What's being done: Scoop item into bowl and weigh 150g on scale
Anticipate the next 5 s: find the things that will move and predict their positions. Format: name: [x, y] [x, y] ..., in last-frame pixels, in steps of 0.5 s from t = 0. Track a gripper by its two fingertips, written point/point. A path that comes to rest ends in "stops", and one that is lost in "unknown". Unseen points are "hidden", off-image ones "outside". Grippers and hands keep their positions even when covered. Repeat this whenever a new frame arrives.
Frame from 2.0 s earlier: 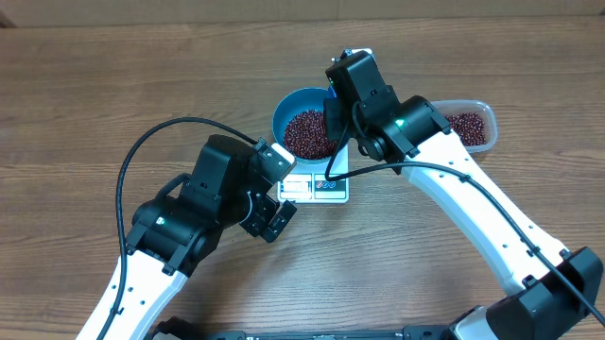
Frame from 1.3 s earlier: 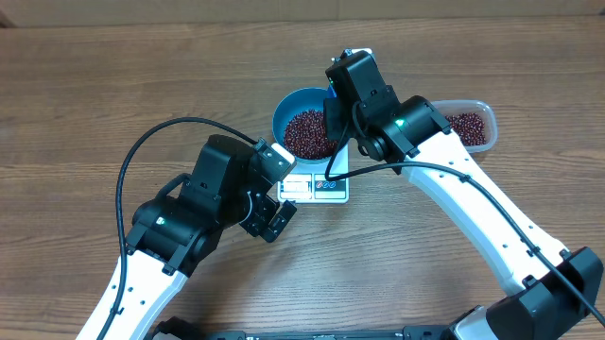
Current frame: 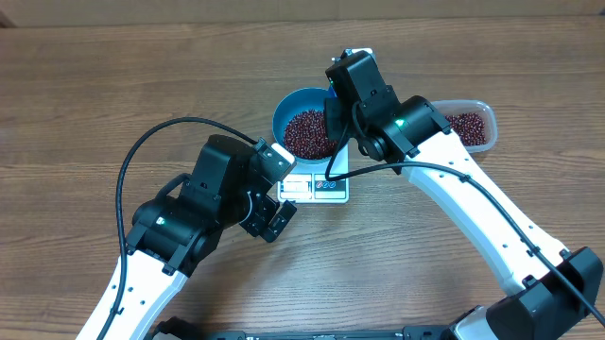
blue plastic scoop: [344, 105] [346, 103] [346, 103] [346, 103] [348, 101] [360, 91] [372, 81] [426, 87] [494, 104] [503, 105] hidden
robot's right gripper: [344, 108]/[344, 108] [344, 106]/[344, 106] [344, 107]/[344, 107] [344, 107]/[344, 107] [343, 107]/[343, 107] [340, 108]/[340, 108] [363, 81]/[363, 81] [469, 74]/[469, 74] [507, 102]/[507, 102] [508, 100]/[508, 100] [483, 101]/[483, 101]

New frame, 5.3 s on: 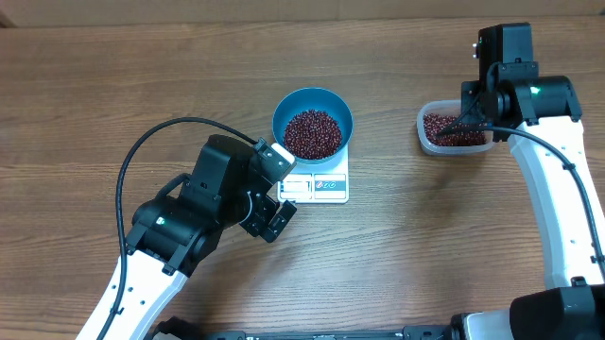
blue plastic scoop: hidden [469, 119] [465, 124] [459, 130] [453, 137] stops
robot's right gripper: [491, 101]/[491, 101] [482, 100]/[482, 100] [469, 105]/[469, 105] [453, 100]/[471, 131] [451, 99]/[472, 136] [444, 112]/[478, 145] [456, 119]/[511, 140] stops

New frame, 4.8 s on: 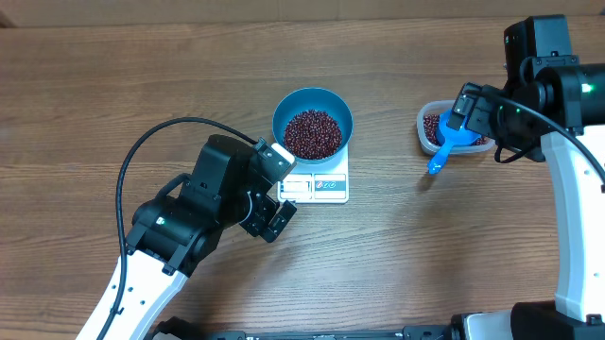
robot's left gripper: [251, 171]/[291, 205] [251, 171]/[291, 205] [242, 161]/[286, 196] [215, 142]/[268, 173] [178, 163]/[238, 187] [167, 180]/[227, 196] [169, 186]/[223, 198] [166, 197]/[216, 200] stops

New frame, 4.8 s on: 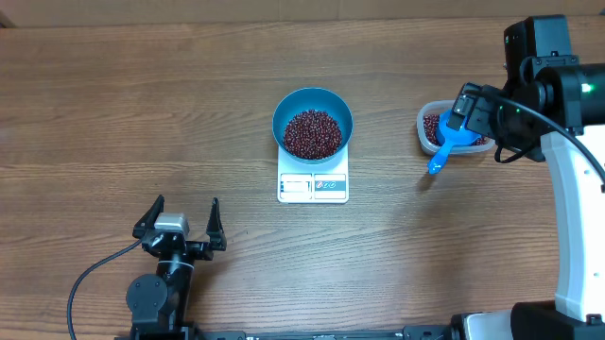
robot's right gripper: [458, 119]/[515, 140] [459, 107]/[514, 128] [457, 64]/[507, 85] [451, 120]/[495, 125] [444, 168]/[489, 167] [434, 187]/[480, 186] [427, 192]/[477, 187] [419, 196]/[469, 185] stops

